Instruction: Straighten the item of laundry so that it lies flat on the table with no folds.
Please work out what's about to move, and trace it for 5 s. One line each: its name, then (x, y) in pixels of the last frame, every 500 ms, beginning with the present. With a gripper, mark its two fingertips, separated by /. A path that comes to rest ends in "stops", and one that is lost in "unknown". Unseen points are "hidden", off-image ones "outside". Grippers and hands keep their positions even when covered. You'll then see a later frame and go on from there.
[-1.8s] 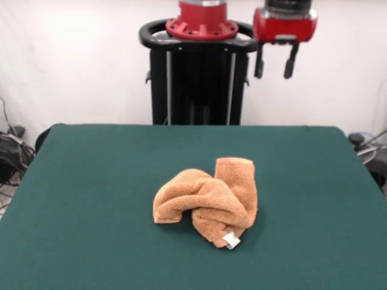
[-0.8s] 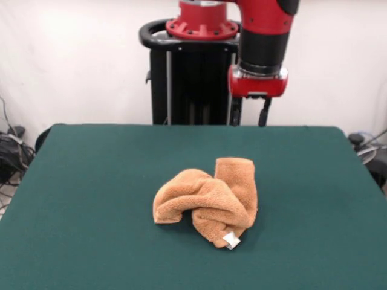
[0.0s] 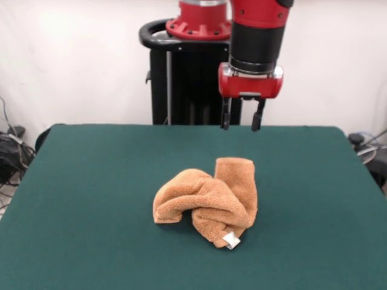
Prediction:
gripper: (254, 126)/(233, 126) (254, 133)/(231, 133) (252, 145)/(229, 145) (252, 149)/(229, 149) stops

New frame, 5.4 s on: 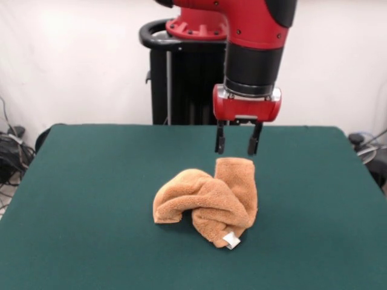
gripper: (250, 152)/(228, 152) (249, 163)/(228, 163) (249, 167)/(228, 168) (248, 172)/(228, 172) (240, 173)/(220, 173) (234, 173)/(213, 172) (236, 169)/(215, 169) (247, 167)/(226, 167) (248, 166)/(227, 166) stops

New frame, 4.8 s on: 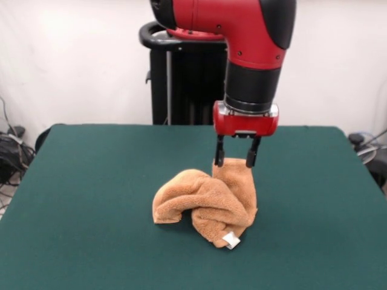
gripper: (249, 164)/(228, 164) (256, 167)/(235, 167) (273, 170)/(253, 171) (268, 180)/(247, 180) (266, 175)/(246, 176) (256, 170)/(235, 170) (254, 171)/(233, 171) (252, 182)/(232, 183) (252, 189)/(232, 189) stops

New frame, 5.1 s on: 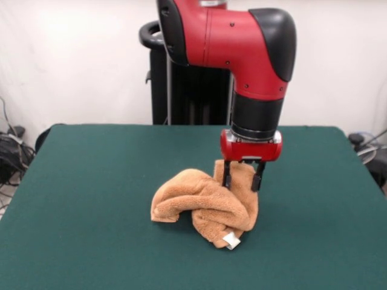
orange towel: (211, 201) (211, 200) (211, 200) (211, 200) (211, 200) (211, 196) (213, 191) (217, 185) (209, 172) (191, 149) (176, 133)
gripper: (254, 188)/(235, 189) (253, 188)/(236, 188) (244, 188)/(244, 188) (244, 188)/(244, 188) (244, 188)/(244, 188) (243, 173)/(243, 173) (241, 150)/(241, 150) (241, 138)/(241, 138) (224, 112)/(224, 112) (195, 73)/(195, 73) (185, 48)/(185, 48)

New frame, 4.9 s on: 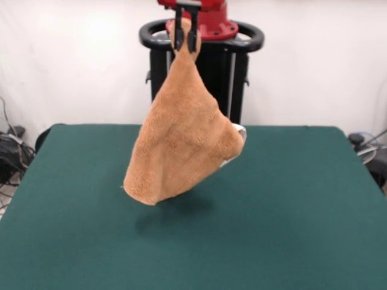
orange towel: (180, 132) (159, 137) (151, 144) (166, 154) (182, 169) (194, 185) (192, 201) (190, 216) (186, 226) (188, 223) (190, 217)
gripper: (188, 50)/(188, 50) (165, 49)/(165, 49) (155, 60)/(155, 60) (168, 75)/(168, 75) (198, 93)/(198, 93) (209, 112)/(209, 112) (205, 129)/(205, 129) (199, 147)/(199, 147) (193, 160)/(193, 160) (198, 153)/(198, 153) (212, 135)/(212, 135)

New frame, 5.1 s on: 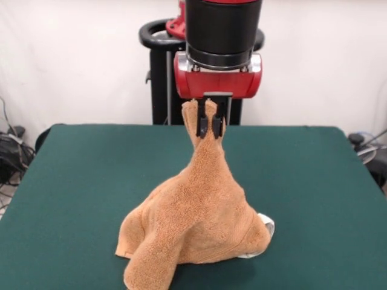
orange towel: (190, 216) (188, 217) (186, 217) (185, 219) (187, 225) (189, 233) (190, 243) (200, 248) (203, 249) stops
gripper: (213, 135)/(213, 135) (211, 137)/(211, 137) (205, 136)/(205, 136) (202, 139)/(202, 139) (203, 147)/(203, 147) (205, 162)/(205, 162) (206, 176)/(206, 176) (208, 179)/(208, 179) (210, 181)/(210, 181) (211, 184)/(211, 184) (211, 176)/(211, 176)

